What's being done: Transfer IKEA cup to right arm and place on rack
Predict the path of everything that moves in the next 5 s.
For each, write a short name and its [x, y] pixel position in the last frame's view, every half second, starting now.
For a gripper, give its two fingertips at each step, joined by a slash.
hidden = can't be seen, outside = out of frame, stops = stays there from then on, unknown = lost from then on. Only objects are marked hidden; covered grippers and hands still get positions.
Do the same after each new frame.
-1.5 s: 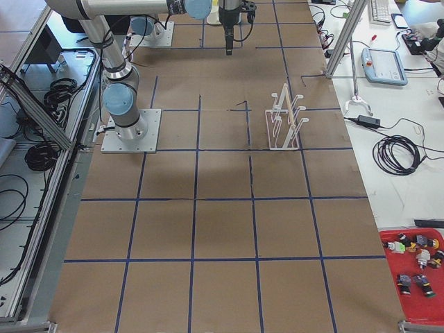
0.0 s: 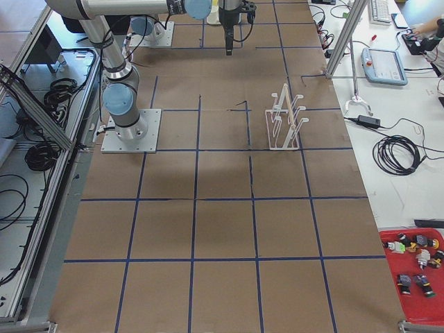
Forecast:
robot's left gripper: outside outside outside outside outside/[235, 1] [235, 5]/[235, 13] [235, 10]/[234, 17] [235, 11]/[234, 18] [235, 13]/[235, 17] [239, 6]/[239, 6] outside
robot's right gripper: [229, 41]/[229, 55] [229, 41]/[229, 55] [229, 41]/[229, 55] [229, 41]/[229, 55] [229, 41]/[229, 55] [229, 41]/[229, 55] [229, 41]/[229, 55] [229, 41]/[229, 55] [229, 41]/[229, 55] [230, 40]/[230, 54] [243, 38]/[244, 53]

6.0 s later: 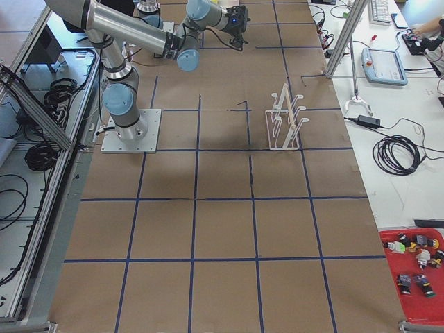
light blue cup: hidden hidden [255, 12] [253, 14] [251, 17] [249, 20] stops
robot's left gripper: outside outside [255, 4]/[255, 4] [244, 14]/[244, 14] [243, 17]/[243, 17] stops
robot's right gripper: [250, 22]/[247, 43] [243, 21]/[237, 41] [240, 22]/[231, 39] [241, 21]/[231, 37] [245, 21]/[234, 36] [252, 18]/[241, 33] [256, 17]/[244, 32] stops

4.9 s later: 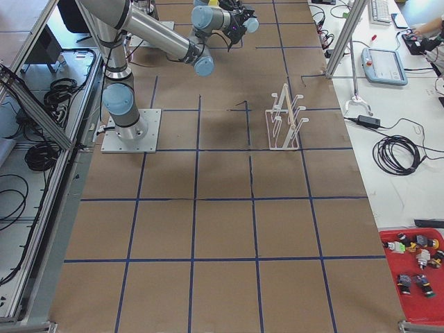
light blue cup: [249, 23] [249, 23] [249, 23] [251, 23] [258, 27] [270, 36] [284, 50] [298, 64] [309, 77] [308, 85] [306, 92]
robot's left gripper: [241, 18]/[241, 18] [242, 18]/[241, 18] [249, 15]/[242, 16] [253, 12]/[241, 13] [258, 4]/[249, 5] outside outside outside outside outside outside
robot's right gripper: [256, 18]/[245, 32] [255, 19]/[247, 30] [255, 19]/[247, 30] [256, 18]/[248, 29] [264, 20]/[256, 32] [276, 30]/[270, 43] [288, 38]/[286, 54] [304, 55]/[304, 69] [314, 71]/[315, 84] [314, 81]/[317, 92] [309, 84]/[311, 95]

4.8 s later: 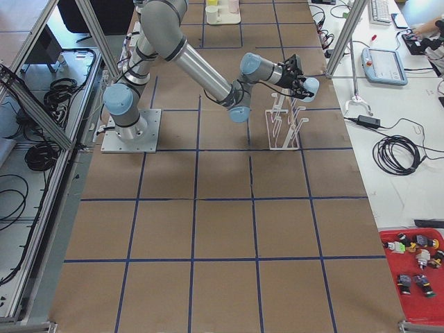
light blue cup: [308, 89] [304, 95] [301, 100] [298, 104] stops
white cup: [212, 15] [212, 15] [212, 15] [212, 15] hidden hidden hidden hidden hidden hidden [263, 2]
robot's left gripper: outside outside [214, 1]/[215, 8] [212, 12]/[212, 19] [210, 13]/[210, 19] [215, 13]/[215, 13] outside outside outside outside outside
robot's right gripper: [311, 84]/[313, 95] [307, 84]/[309, 96] [304, 85]/[306, 98] [303, 83]/[306, 98] [307, 70]/[309, 86] [301, 41]/[304, 58] [285, 21]/[285, 42] [266, 12]/[263, 34] [260, 8]/[255, 30] [260, 13]/[252, 32] [262, 16]/[252, 33]

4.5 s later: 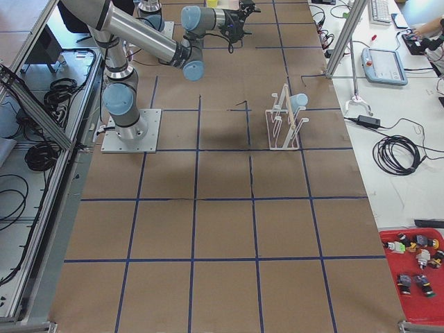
white cup: hidden [263, 2] [260, 6] [255, 14] [254, 17] stops
robot's left gripper: outside outside [253, 9]/[253, 9] [249, 17]/[248, 17] [248, 18]/[248, 18] [248, 18]/[248, 18] [248, 18]/[248, 18] [248, 18]/[248, 18] [248, 18]/[248, 18] [248, 18]/[248, 18] [254, 15]/[247, 15]
robot's right gripper: [260, 13]/[252, 32] [262, 16]/[252, 33] [262, 17]/[251, 32] [258, 20]/[246, 33] [256, 20]/[243, 33] [260, 16]/[247, 29] [263, 14]/[251, 28] [263, 14]/[251, 29] [263, 14]/[252, 27] stops

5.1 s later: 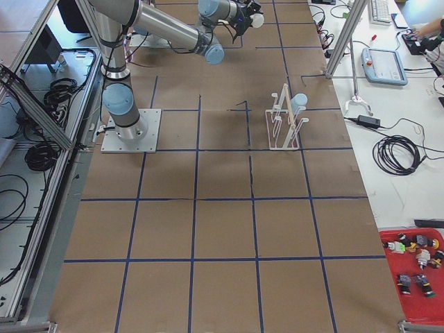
white cup: [255, 19] [263, 23] [271, 28] [281, 39] [293, 56] [303, 76] [307, 89] [310, 101] [313, 114] [309, 120] [303, 126]
robot's left gripper: [254, 14]/[247, 14] [261, 1]/[249, 1] outside outside outside outside outside outside outside outside outside
robot's right gripper: [262, 14]/[253, 25] [265, 12]/[256, 23] [275, 19]/[266, 31] [290, 33]/[283, 48] [300, 50]/[295, 66] [308, 70]/[307, 85] [317, 90]/[318, 104] [317, 104]/[319, 118] [318, 107]/[319, 120] [317, 108]/[318, 121] [313, 107]/[315, 125]

